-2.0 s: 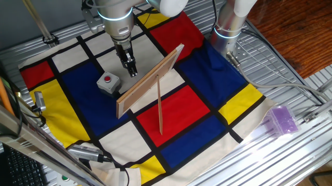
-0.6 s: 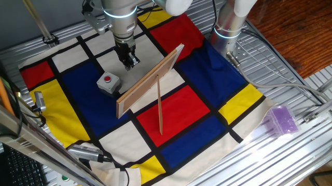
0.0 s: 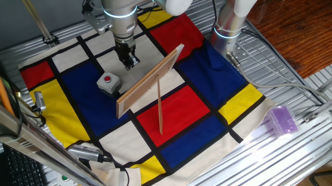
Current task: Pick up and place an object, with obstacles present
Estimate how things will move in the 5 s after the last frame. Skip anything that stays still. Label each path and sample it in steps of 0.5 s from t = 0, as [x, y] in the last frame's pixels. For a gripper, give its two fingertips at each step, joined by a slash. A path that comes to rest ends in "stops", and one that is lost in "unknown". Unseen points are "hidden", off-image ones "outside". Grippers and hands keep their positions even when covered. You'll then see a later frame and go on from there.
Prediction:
gripper: [128, 68]/[128, 68] [128, 68]/[128, 68] [128, 68]/[128, 68] [124, 69]/[124, 68] [116, 71]/[114, 70] [113, 80]/[104, 75] [116, 80]/[99, 73] [118, 83]/[100, 75] [117, 84]/[100, 76] [116, 84]/[102, 78] [115, 84]/[102, 77]

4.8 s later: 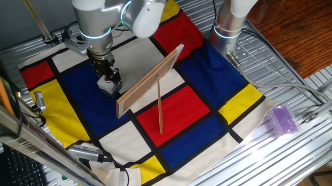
grey box with red button: [109, 85] [106, 82] [102, 70] [111, 60] [119, 59] [118, 60] [118, 60] [117, 60] [118, 60] [119, 60] [127, 67]
gripper: [116, 85]/[102, 77] [111, 80]/[98, 73] [108, 67]/[94, 60] [116, 58]/[101, 49] [124, 57]/[110, 47] [123, 58]/[108, 47] [123, 58]/[108, 47] [123, 58]/[109, 47] [124, 57]/[108, 48] [123, 57]/[107, 48] [134, 64]/[117, 54]

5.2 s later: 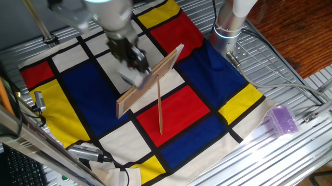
grey box with red button: [133, 74] [143, 93] [144, 110] [144, 120] [145, 124] [146, 127] [145, 124] [144, 126] [143, 127] [142, 133] [141, 134]
gripper: [144, 77]/[127, 65] [154, 104]/[139, 90] [152, 115]/[137, 102] [151, 122]/[136, 110] [152, 126]/[138, 114] [152, 128]/[138, 117] [151, 125]/[137, 114] [151, 125]/[137, 113] [149, 129]/[135, 117] [148, 135]/[134, 123] [148, 137]/[134, 126]

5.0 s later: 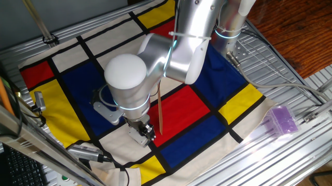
gripper: [148, 136]/[134, 126] [149, 137]/[135, 127] [149, 137]/[135, 127] [149, 137]/[135, 127] [149, 137]/[135, 128] [149, 137]/[135, 127] [146, 131]/[134, 122] [147, 123]/[137, 116] [133, 108]/[133, 107] [120, 98]/[120, 98] [114, 88]/[114, 88]

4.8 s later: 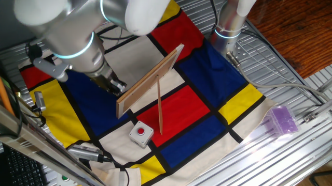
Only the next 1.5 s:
gripper: [116, 91]/[116, 91] [112, 87]/[112, 87] [117, 85]/[117, 85] [120, 84]/[120, 84]

